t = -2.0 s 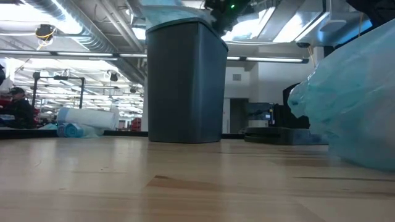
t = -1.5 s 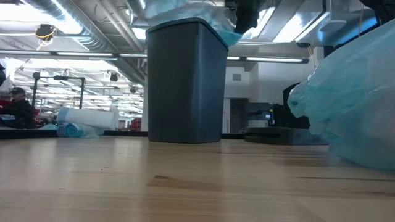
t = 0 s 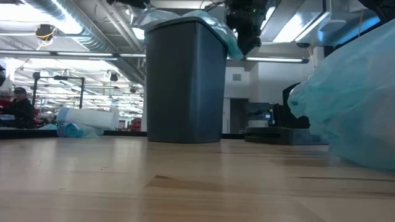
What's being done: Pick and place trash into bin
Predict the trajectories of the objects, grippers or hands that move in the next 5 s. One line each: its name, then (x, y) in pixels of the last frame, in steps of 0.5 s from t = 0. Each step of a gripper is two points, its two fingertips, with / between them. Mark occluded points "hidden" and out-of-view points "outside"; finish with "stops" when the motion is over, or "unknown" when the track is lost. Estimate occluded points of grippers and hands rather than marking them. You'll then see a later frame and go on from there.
robot's left gripper: (145, 8)/(148, 4) (146, 8)/(151, 4) (149, 24)/(154, 23) (143, 32)/(148, 31) (142, 33)/(145, 29) (140, 29)/(141, 22) (143, 27)/(143, 20) (143, 28)/(143, 21) (143, 27)/(143, 20) (143, 11)/(142, 3) (146, 14)/(145, 13)
robot's right gripper: (236, 57)/(238, 61) (234, 35)/(237, 41) (214, 39)/(217, 43) (218, 60)/(223, 60) (218, 71)/(223, 73) (220, 62)/(225, 64) (216, 20)/(216, 26) (205, 13)/(201, 19) (203, 36)/(203, 37) (207, 20)/(207, 20) (211, 20)/(211, 20)

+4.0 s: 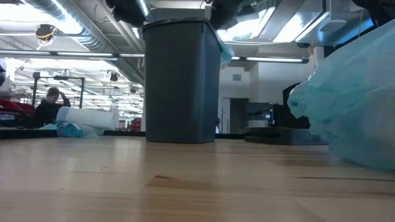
robot's left gripper: (143, 27)/(143, 20) (143, 11)/(142, 3) (146, 14)/(145, 13) (138, 15)/(138, 15) (134, 33)/(134, 33) (134, 34)/(134, 34) (135, 33)/(135, 33) (135, 33)/(135, 33) (135, 33)/(135, 33) (143, 22)/(143, 22) (166, 13)/(166, 12)
robot's right gripper: (203, 36)/(203, 37) (207, 20)/(207, 20) (211, 20)/(211, 20) (217, 19)/(217, 19) (225, 40)/(225, 40) (227, 22)/(227, 31) (203, 0)/(204, 4) (205, 35)/(207, 38) (208, 55)/(210, 55) (204, 65)/(207, 65) (204, 64)/(206, 65)

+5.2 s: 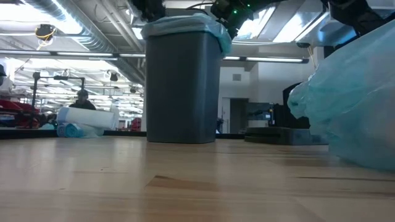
light blue bin liner: (185, 34) (185, 34) (183, 35) (182, 30) stops
robot's left gripper: (169, 28)/(171, 27) (166, 47)/(170, 47) (161, 54)/(165, 54) (163, 64)/(166, 62) (161, 65)/(165, 60) (148, 59)/(152, 54) (138, 50)/(141, 44) (134, 64)/(137, 58) (134, 45)/(136, 38) (134, 46)/(136, 39) (132, 47)/(134, 40)
robot's right gripper: (204, 64)/(206, 65) (204, 64)/(206, 65) (203, 64)/(205, 64) (202, 63)/(204, 63) (199, 57)/(201, 62) (208, 53)/(210, 57) (222, 45)/(223, 50) (226, 61)/(227, 65) (228, 27)/(229, 33) (226, 41)/(228, 44) (229, 68)/(231, 70)

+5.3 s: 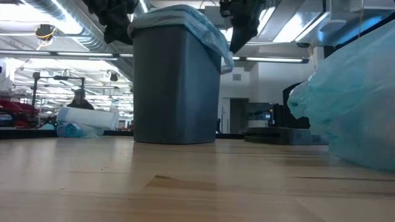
gray swing-top bin lid: (290, 128) (290, 128) (290, 128) (290, 128) (290, 128) (292, 120) (277, 81) (252, 25) (223, 9) (209, 7) (197, 7)
robot's left gripper: (133, 43)/(134, 34) (134, 59)/(135, 50) (134, 56)/(136, 48) (131, 48)/(132, 41) (125, 51)/(126, 44) (126, 51)/(127, 43) (126, 51)/(127, 43) (129, 49)/(130, 42) (135, 51)/(136, 45) (143, 46)/(143, 39) (143, 47)/(143, 40)
robot's right gripper: (231, 53)/(233, 55) (216, 59)/(218, 61) (235, 48)/(238, 49) (267, 59)/(274, 59) (292, 85)/(301, 83) (305, 93)/(305, 93) (298, 51)/(298, 51) outside outside outside outside

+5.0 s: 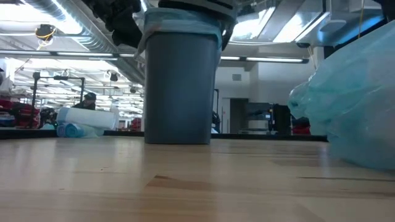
light blue bin liner: (181, 31) (180, 32) (178, 33) (179, 34) (182, 36) stops
gray swing-top bin lid: (197, 7) (191, 10) (186, 13) (186, 11) (200, 10) (183, 9) (181, 10) (187, 12) (193, 14) (191, 14) (187, 14)
robot's left gripper: (143, 47)/(143, 40) (143, 47)/(143, 40) (143, 47)/(143, 40) (143, 46)/(143, 39) (143, 46)/(143, 40) (143, 46)/(143, 40) (143, 46)/(143, 39) (138, 22)/(138, 14) (152, 24)/(153, 16) (147, 18)/(149, 10) (147, 14)/(148, 6)
robot's right gripper: outside outside outside outside outside outside outside outside outside (226, 10)/(226, 13) (227, 29)/(225, 34)

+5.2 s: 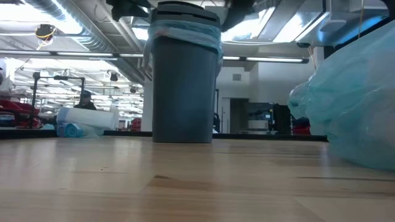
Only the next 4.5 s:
dark gray trash bin: (184, 81) (184, 81) (184, 81) (185, 81) (187, 81) (190, 81) (193, 81) (195, 81) (195, 82) (191, 82)
light blue bin liner: (185, 37) (185, 37) (185, 37) (186, 38) (188, 38) (192, 38) (195, 38) (196, 38) (195, 39) (192, 40)
gray swing-top bin lid: (186, 14) (186, 14) (186, 14) (186, 15) (190, 14) (194, 13) (197, 13) (198, 14) (198, 15) (194, 15)
robot's left gripper: (147, 14)/(148, 5) (158, 7)/outside (170, 13)/(170, 3) (170, 10)/outside (173, 12)/outside (173, 2)/outside (176, 19)/(176, 7) (178, 32)/(179, 24) (182, 32)/(181, 24) outside
robot's right gripper: (222, 28)/(221, 32) (218, 13)/(218, 17) (212, 14)/(210, 18) (220, 10)/(216, 17) (219, 12)/(215, 17) outside/(204, 7) (213, 17)/(211, 21) (210, 28)/(210, 29) (210, 29)/(210, 29) (213, 4)/(213, 5)

